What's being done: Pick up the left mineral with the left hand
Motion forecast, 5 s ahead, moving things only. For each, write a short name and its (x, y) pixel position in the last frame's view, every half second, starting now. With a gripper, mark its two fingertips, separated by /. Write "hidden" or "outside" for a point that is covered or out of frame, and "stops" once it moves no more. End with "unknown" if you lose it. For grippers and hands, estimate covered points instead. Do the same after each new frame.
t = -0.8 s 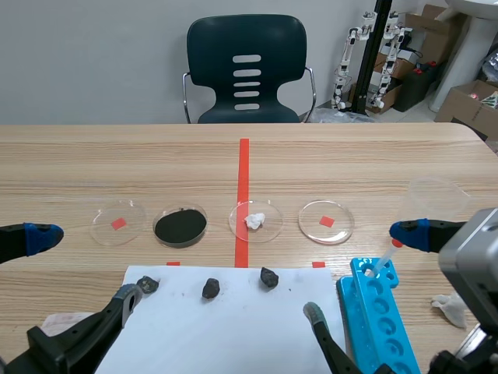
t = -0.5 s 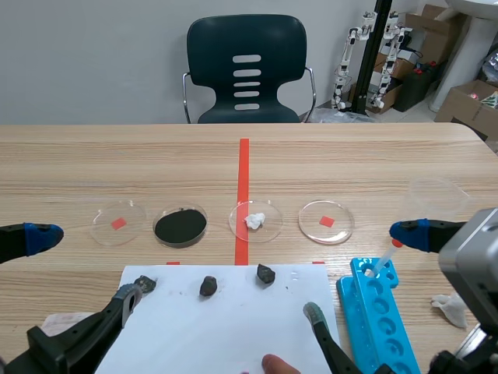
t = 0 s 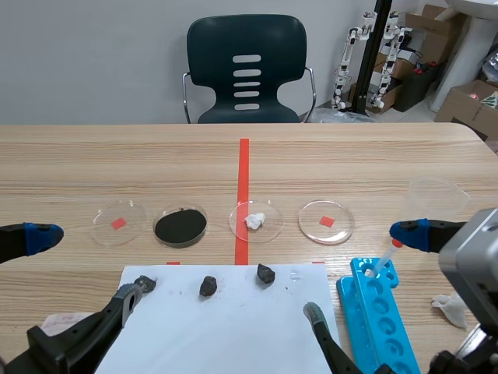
left gripper: (61, 233)/(135, 290) (61, 230)/(135, 285) (67, 224)/(137, 268) (94, 225)/(166, 249) (104, 235)/(183, 242) (96, 247)/(181, 240) (92, 260)/(179, 246) (87, 274)/(177, 255) (86, 285)/(176, 262) (98, 285)/(181, 267) (110, 283)/(178, 271)

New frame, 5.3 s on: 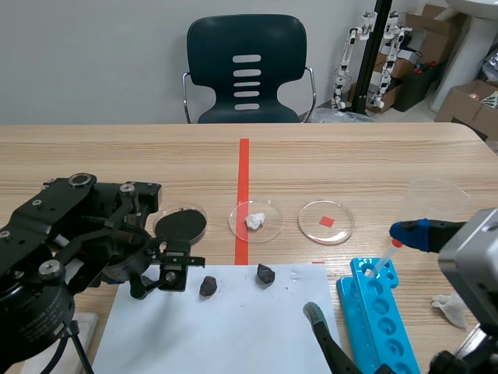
dark gray mineral: (145, 284) hidden hidden hidden hidden hidden (175, 192) (171, 194) (167, 197) stops
left gripper: (118, 281)/(169, 273) (131, 282)/(158, 278) (136, 271)/(153, 268) (135, 251)/(153, 249) (145, 230)/(160, 231) (154, 209)/(167, 213) (161, 193)/(172, 199) (157, 195)/(167, 201) (153, 197)/(163, 204) stops

